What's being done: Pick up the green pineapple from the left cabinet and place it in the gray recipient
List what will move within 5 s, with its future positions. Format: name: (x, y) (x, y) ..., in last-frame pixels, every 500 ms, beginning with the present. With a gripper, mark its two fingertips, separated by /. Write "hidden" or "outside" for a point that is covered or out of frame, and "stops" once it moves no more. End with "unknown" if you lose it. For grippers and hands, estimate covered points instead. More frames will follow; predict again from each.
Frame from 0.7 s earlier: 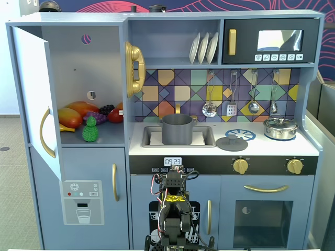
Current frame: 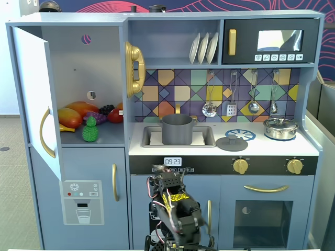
green toy pineapple: (90, 130) (90, 130) (90, 130) (90, 130) (90, 130) (90, 130) (92, 128) (98, 123) (112, 114) (151, 97) hidden
black robot gripper: (155, 173)/(158, 172) (114, 157)/(116, 156) (93, 144)/(95, 144) (86, 138)/(92, 136) (82, 137)/(95, 134) (78, 137)/(97, 132) (79, 135)/(100, 130) (86, 130)/(105, 126) (101, 120)/(120, 117) (141, 98)/(159, 98) (163, 102)/(179, 102)

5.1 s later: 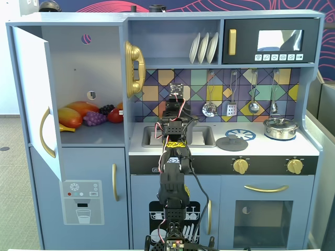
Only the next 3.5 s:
black robot gripper: (167, 104)/(183, 104) (165, 107)/(184, 107) (164, 110)/(186, 110) (166, 121)/(172, 120) (173, 164)/(175, 164) (173, 167)/(175, 167) (172, 170)/(175, 170) (172, 172)/(174, 172)

